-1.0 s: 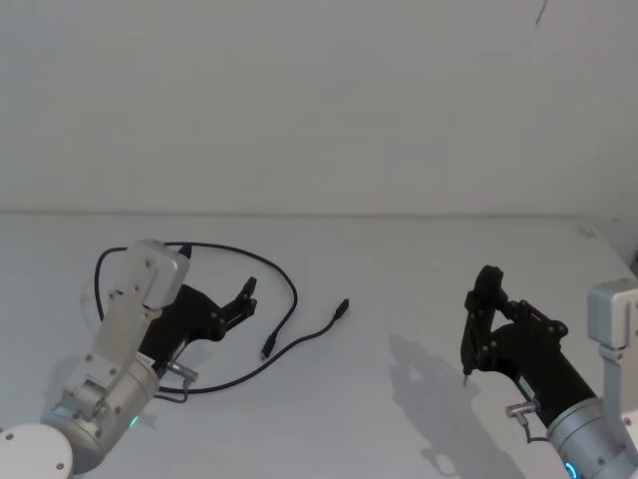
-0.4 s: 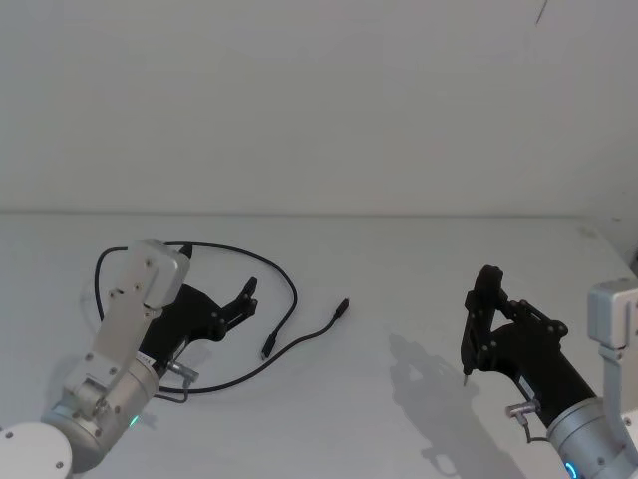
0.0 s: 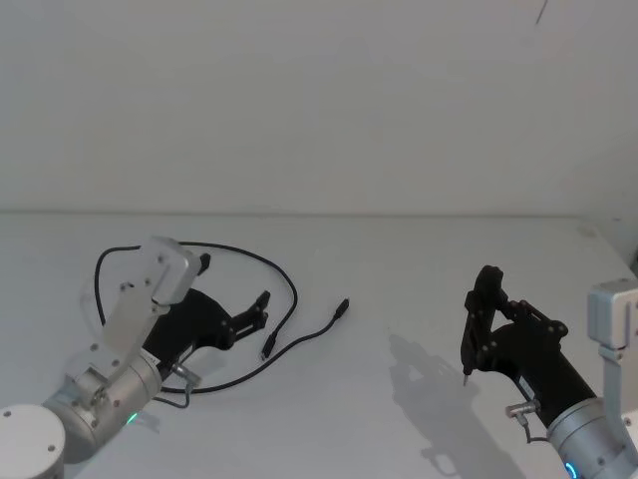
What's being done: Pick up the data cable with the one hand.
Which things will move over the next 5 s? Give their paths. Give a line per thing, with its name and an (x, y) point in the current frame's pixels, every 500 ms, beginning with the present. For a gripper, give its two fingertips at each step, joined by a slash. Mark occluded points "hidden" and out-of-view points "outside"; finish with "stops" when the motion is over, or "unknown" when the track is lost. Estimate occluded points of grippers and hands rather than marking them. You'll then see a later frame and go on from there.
black data cable: (214, 315) (214, 315) (214, 311) (214, 311) (214, 311) (214, 314) (220, 317) (224, 321) (229, 328) (230, 335) (230, 339)
black electric test pen: (478, 319) (478, 319) (478, 315) (478, 315) (478, 315) (478, 318) (478, 319) (478, 319) (478, 319) (477, 318) (458, 311)
robot's left gripper: (211, 255)/(268, 294) (245, 295)/(292, 339) (279, 346)/(316, 391) (288, 353)/(324, 396) (291, 338)/(328, 380) (304, 330)/(334, 362) (318, 342)/(329, 354) (323, 354)/(326, 357) (330, 362)/(332, 366) (324, 374)/(326, 378) (317, 375)/(320, 379)
robot's right gripper: (473, 297)/(492, 292) (473, 297)/(492, 292) (473, 297)/(492, 292) (473, 297)/(492, 292) (473, 297)/(492, 292) (473, 297)/(492, 292) (473, 297)/(492, 292) (473, 297)/(492, 292) (473, 297)/(492, 292) (473, 297)/(492, 292) (456, 289)/(475, 284)

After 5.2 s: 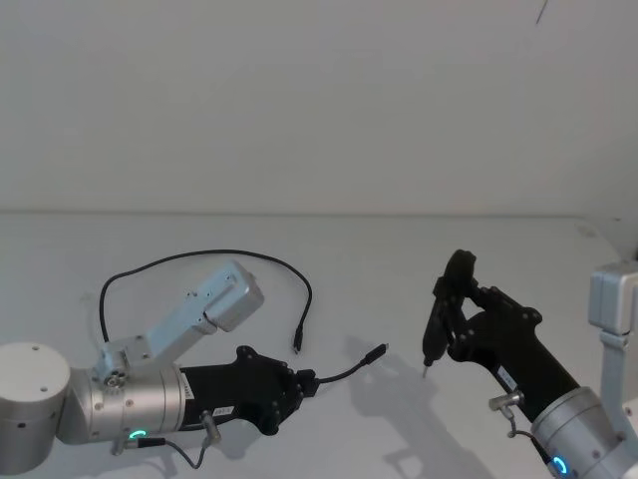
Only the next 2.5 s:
black electric test pen: (446, 307) (421, 301) (413, 291) (418, 278) (416, 276) (410, 277)
robot's right gripper: (440, 283)/(458, 278) (415, 277)/(433, 272) (409, 266)/(427, 263) (417, 253)/(434, 250) (414, 256)/(432, 253) (407, 259)/(424, 256)

